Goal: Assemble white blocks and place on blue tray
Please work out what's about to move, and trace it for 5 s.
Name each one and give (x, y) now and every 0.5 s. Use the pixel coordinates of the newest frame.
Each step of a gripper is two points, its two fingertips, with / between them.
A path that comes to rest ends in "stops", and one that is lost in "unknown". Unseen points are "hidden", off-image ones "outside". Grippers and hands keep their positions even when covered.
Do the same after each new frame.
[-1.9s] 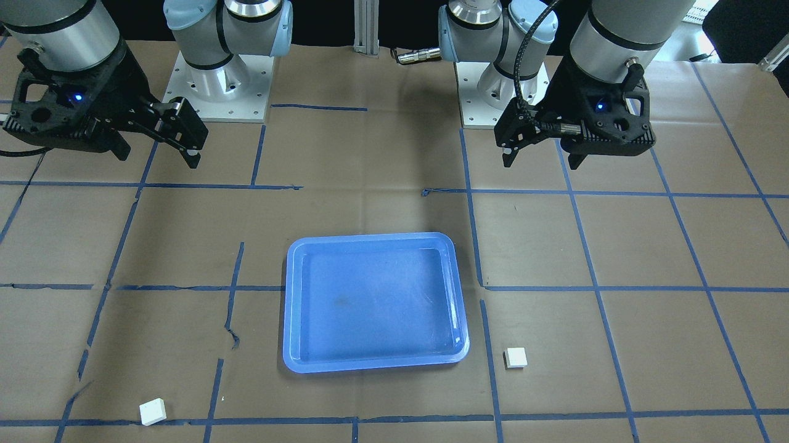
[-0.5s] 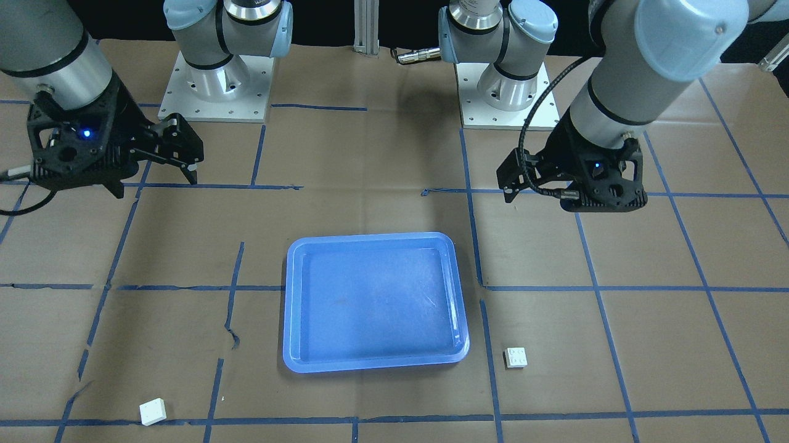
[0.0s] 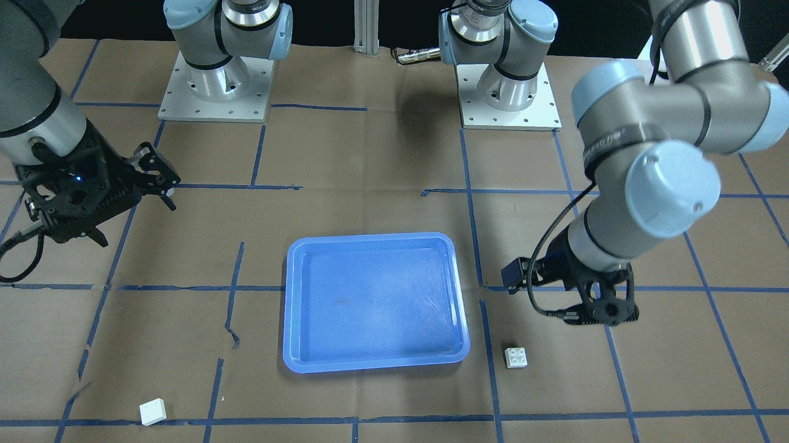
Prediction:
white block: (515, 358) (515, 358) (515, 358) (512, 354) (500, 342) (488, 330) (451, 313) (413, 295) (389, 283) (384, 288) (378, 294)
white block: (153, 411) (153, 411) (153, 411) (153, 411) (153, 411) (153, 411) (153, 411) (153, 411) (151, 411) (142, 410) (134, 410)
robot's left gripper: (562, 292)/(511, 295) (551, 339)/(504, 343) (537, 349)/(494, 353) (527, 355)/(499, 358) (526, 358)/(509, 359) (503, 333)/(485, 333) (439, 303)/(421, 303) (404, 286)/(388, 279) (397, 290)/(389, 275) (380, 302)/(379, 286) (379, 309)/(378, 281)
robot's right gripper: (169, 216)/(107, 251) (134, 263)/(89, 316) (110, 321)/(89, 383) (107, 380)/(106, 441) (125, 380)/(129, 436) (143, 374)/(150, 426) (145, 387)/(152, 437) (149, 397)/(155, 433) (152, 400)/(156, 429) (145, 408)/(148, 427) (134, 402)/(133, 425)

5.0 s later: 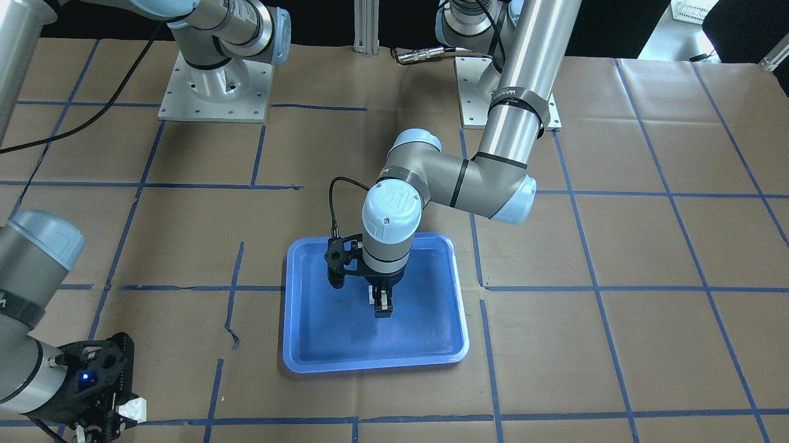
white block: (133, 410) (190, 367) (247, 324) (294, 294) (322, 295) (350, 295) (356, 295) (361, 294) stops
robot's left gripper: (380, 311)/(378, 279) (394, 306)/(387, 262) (453, 262)/(428, 219) (527, 217)/(473, 190) (561, 182)/(501, 174) (571, 175)/(510, 170) stops
robot's right gripper: (135, 400)/(133, 422) (155, 349)/(149, 371) (220, 299)/(214, 318) (310, 287)/(307, 305) (346, 291)/(345, 307) (351, 290)/(351, 305) (358, 287)/(358, 302) stops

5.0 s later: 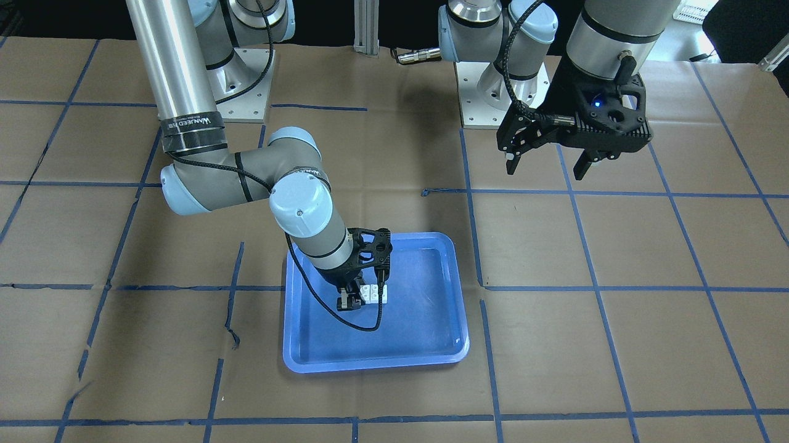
robot's right gripper: (363, 287)/(362, 303) (364, 287)/(363, 302) (364, 287)/(363, 302) (365, 285)/(364, 303) (365, 285)/(364, 304) (365, 282)/(363, 304) (365, 272)/(355, 310) (341, 267)/(316, 306) (304, 253)/(265, 288) (260, 217)/(205, 242) (212, 171)/(148, 178)

